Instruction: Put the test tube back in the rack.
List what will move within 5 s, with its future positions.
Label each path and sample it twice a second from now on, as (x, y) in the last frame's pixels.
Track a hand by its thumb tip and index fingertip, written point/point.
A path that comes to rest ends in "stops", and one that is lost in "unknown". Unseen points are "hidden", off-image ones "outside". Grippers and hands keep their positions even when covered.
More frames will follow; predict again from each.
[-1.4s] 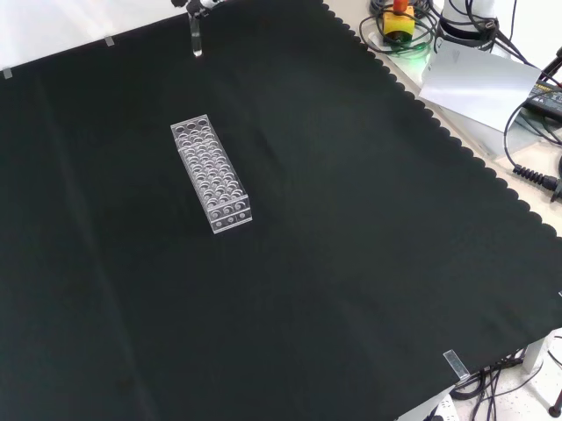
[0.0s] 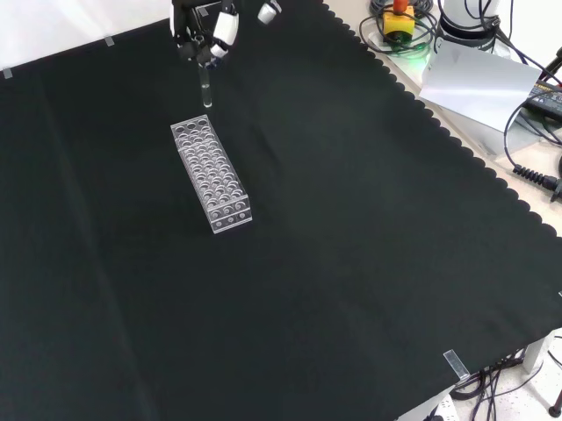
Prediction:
clear test tube: (205, 81) (204, 97) (202, 108) (205, 108) (208, 107) (209, 109) (207, 107) (206, 107) (206, 109) (206, 111) (207, 115)
black and white robot hand: (209, 64)/(196, 60) (207, 85)/(194, 81) (206, 101)/(193, 95) (208, 99)/(196, 94) (211, 99)/(198, 94) (211, 101)/(198, 97) (210, 100)/(197, 96) (210, 100)/(196, 95) (210, 102)/(197, 98) (211, 105)/(198, 100) (212, 109)/(200, 104)

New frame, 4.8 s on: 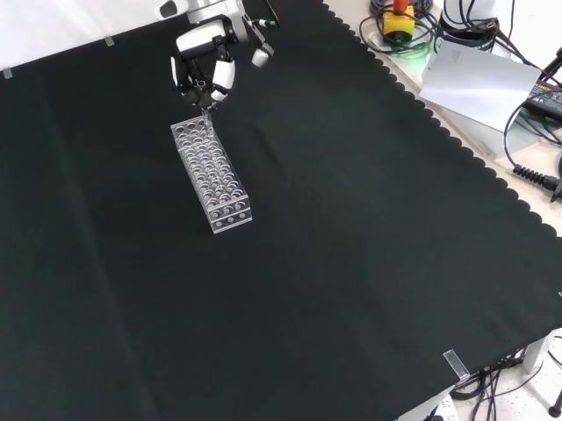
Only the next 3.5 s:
clear test tube: (206, 112) (209, 119) (211, 125) (213, 132) (215, 137) (215, 138) stops
black and white robot hand: (211, 106)/(198, 102) (213, 112)/(201, 107) (216, 119)/(203, 114) (218, 126)/(205, 121) (219, 131)/(207, 127) (219, 130)/(199, 126) (214, 120)/(179, 118) (212, 115)/(167, 114)

